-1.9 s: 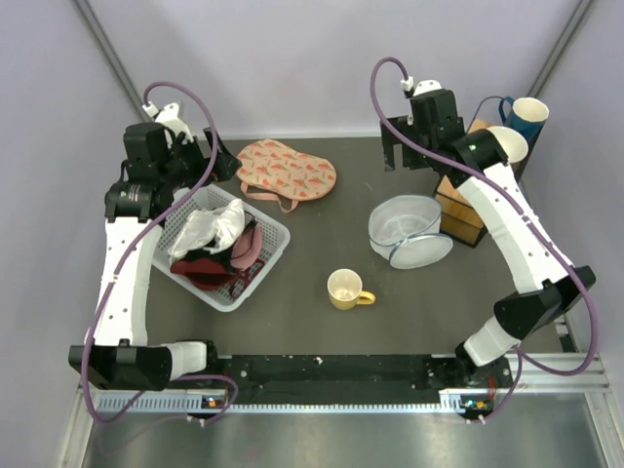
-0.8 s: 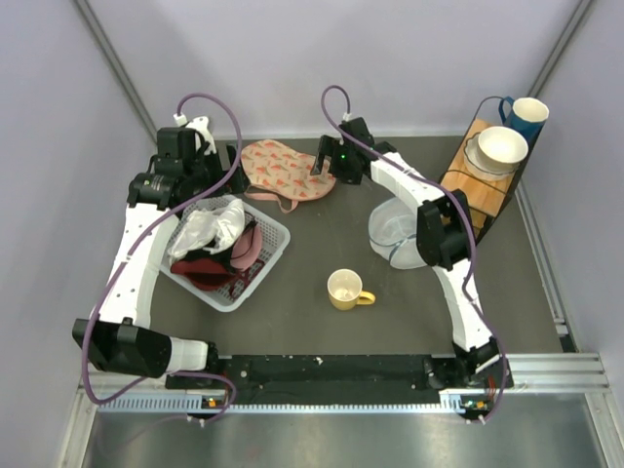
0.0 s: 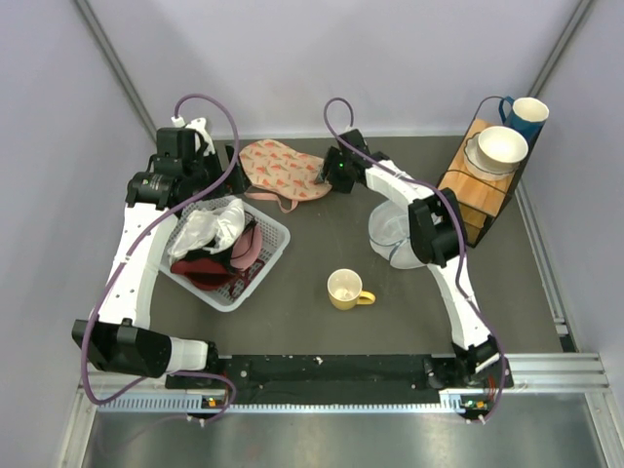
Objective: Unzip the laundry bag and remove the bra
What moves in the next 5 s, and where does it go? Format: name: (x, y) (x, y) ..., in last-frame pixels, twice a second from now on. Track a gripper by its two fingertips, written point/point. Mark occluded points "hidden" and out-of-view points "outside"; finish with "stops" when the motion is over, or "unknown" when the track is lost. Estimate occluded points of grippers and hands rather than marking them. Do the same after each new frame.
peach patterned laundry bag: (286, 172) (292, 154) (299, 144) (312, 153) (326, 163) (331, 159) (319, 136) (306, 154) (292, 177) (289, 191) (291, 195)
robot's left gripper: (216, 191)/(249, 184) (227, 186)/(258, 178) (246, 186)/(273, 181) (253, 175)/(279, 179) (261, 159)/(286, 172) (239, 189)/(262, 184) (259, 176)/(269, 168) (265, 158)/(265, 158) (259, 156)/(259, 156) (272, 168)/(272, 168) (272, 168)/(272, 168)
robot's right gripper: (317, 183)/(329, 189) (325, 171)/(325, 171) (346, 144)/(346, 144) (362, 166)/(362, 166) (368, 159)/(368, 159) (379, 144)/(379, 144) (378, 125)/(378, 125) (375, 136)/(380, 141) (362, 164)/(395, 154) (298, 185)/(322, 161) (268, 185)/(279, 172)

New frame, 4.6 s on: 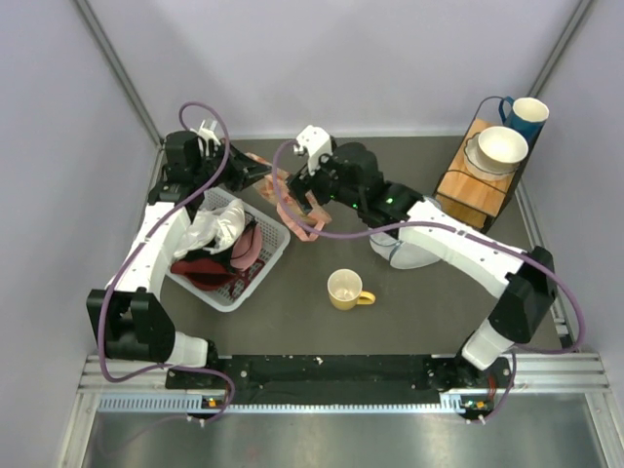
peach patterned laundry bag: (290, 193) (292, 195) (322, 184) (325, 177) (326, 170) (329, 172) (331, 173) (332, 174) (316, 175) (310, 188) (315, 201)
robot's left gripper: (271, 169)/(271, 169) (272, 169)/(272, 169) (250, 138)/(261, 126) (264, 151)/(269, 161) (283, 170)/(278, 177) (297, 176)/(291, 179) (304, 169)/(298, 179) (308, 174)/(308, 174) (301, 157)/(301, 157) (305, 181)/(305, 181) (312, 194)/(312, 194)
robot's right gripper: (290, 190)/(313, 166) (274, 176)/(274, 175) (327, 160)/(327, 160) (348, 165)/(348, 165) (352, 147)/(352, 147) (353, 148)/(353, 148) (356, 147)/(356, 147) (355, 144)/(355, 144) (356, 156)/(373, 141) (340, 146)/(355, 112) (317, 169)/(320, 153)

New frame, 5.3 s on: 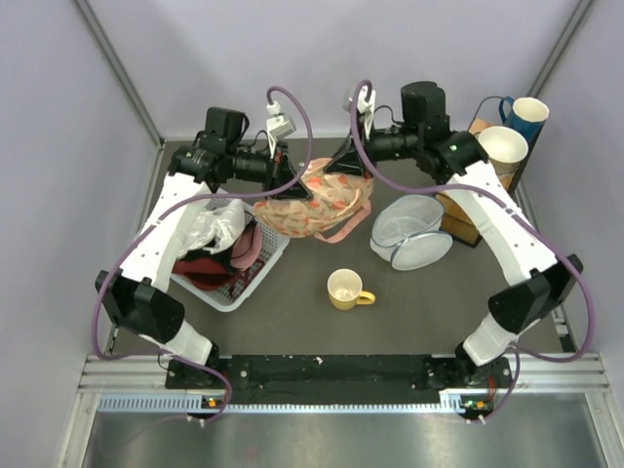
peach patterned laundry bag: (318, 201) (327, 199) (319, 197) (317, 191) (312, 184) (306, 184) (305, 189) stops
robot's left gripper: (312, 194)/(312, 195) (293, 166)/(292, 186) (309, 158)/(308, 180) (318, 168)/(318, 168) (316, 159)/(316, 159) stops
robot's right gripper: (325, 167)/(325, 167) (346, 166)/(346, 166) (345, 163)/(345, 163) (342, 170)/(348, 149) (339, 160)/(354, 143) (336, 154)/(365, 125) (318, 145)/(334, 126) (327, 135)/(327, 135) (323, 142)/(331, 133) (328, 137)/(328, 137) (352, 132)/(352, 132)

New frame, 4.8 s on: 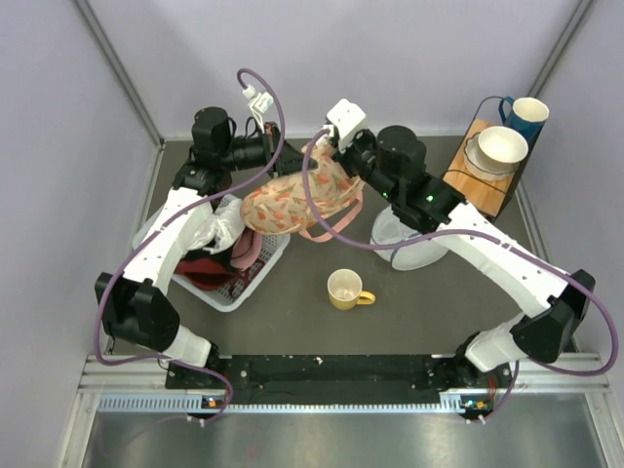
peach patterned laundry bag: (305, 191) (308, 188) (312, 189) (315, 190) (322, 186) (328, 182) (329, 184) (321, 191) (320, 192) (314, 189) (311, 187)
robot's left gripper: (316, 162)/(316, 162) (316, 163)/(316, 163) (317, 167)/(317, 167) (317, 173)/(317, 173) (315, 157)/(317, 172) (310, 137)/(318, 160) (318, 122)/(320, 151) (334, 149)/(334, 149) (329, 154)/(329, 154) (323, 147)/(323, 147) (323, 149)/(323, 149)
robot's right gripper: (335, 137)/(335, 137) (363, 137)/(363, 137) (372, 147)/(386, 139) (363, 171)/(371, 154) (363, 172)/(363, 172) (364, 171)/(364, 171) (363, 178)/(363, 178) (357, 182)/(357, 182) (360, 163)/(377, 148) (334, 158)/(347, 150) (328, 152)/(338, 146)

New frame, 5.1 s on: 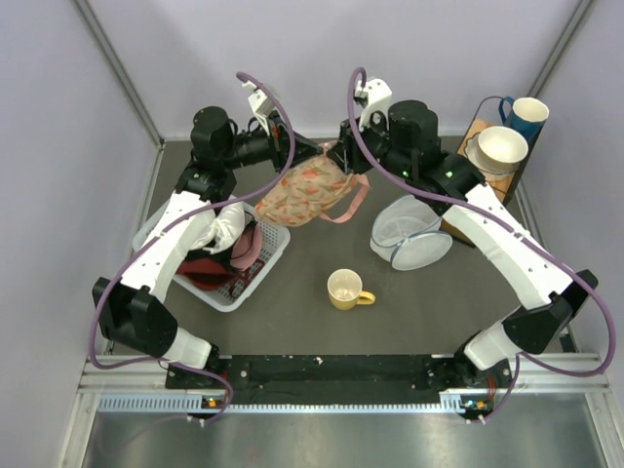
peach patterned laundry bag: (310, 187) (307, 187) (312, 189) (315, 188) (313, 188) (311, 188) (309, 188) (316, 187) (318, 185) (317, 175) (320, 170)
robot's left gripper: (323, 149)/(323, 149) (323, 148)/(323, 148) (324, 150)/(324, 150) (324, 152)/(324, 152) (324, 152)/(324, 152) (324, 151)/(324, 151) (323, 150)/(323, 150) (324, 150)/(324, 150) (322, 147)/(322, 147) (314, 132)/(314, 132) (314, 129)/(314, 129)
robot's right gripper: (328, 152)/(338, 147) (330, 148)/(330, 148) (336, 151)/(340, 149) (336, 143)/(342, 138) (329, 164)/(335, 160) (319, 164)/(326, 160) (321, 158)/(325, 156) (337, 155)/(337, 155) (370, 177)/(370, 177) (370, 190)/(381, 184) (360, 175)/(376, 161)

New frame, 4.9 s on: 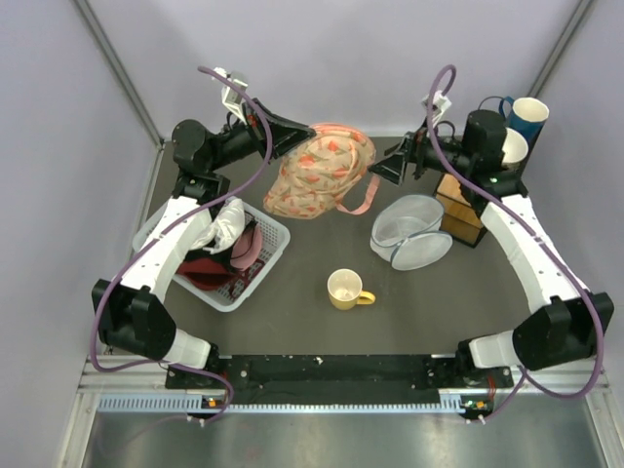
peach patterned laundry bag: (319, 172) (326, 164) (333, 167) (337, 177) (342, 187) (338, 182) (331, 176) stops
robot's left gripper: (314, 129)/(314, 129) (312, 128)/(312, 128) (287, 110)/(303, 128) (303, 120)/(321, 147) (337, 145)/(348, 164) (336, 170)/(336, 170) (333, 163)/(333, 163) stops
robot's right gripper: (367, 167)/(384, 153) (346, 171)/(346, 171) (368, 146)/(368, 146) (361, 180)/(361, 180) (361, 182)/(361, 182) (361, 179)/(374, 161) (354, 174)/(358, 171) (352, 162)/(353, 161) (349, 168)/(349, 163) (335, 181)/(335, 179) (334, 170)/(334, 168)

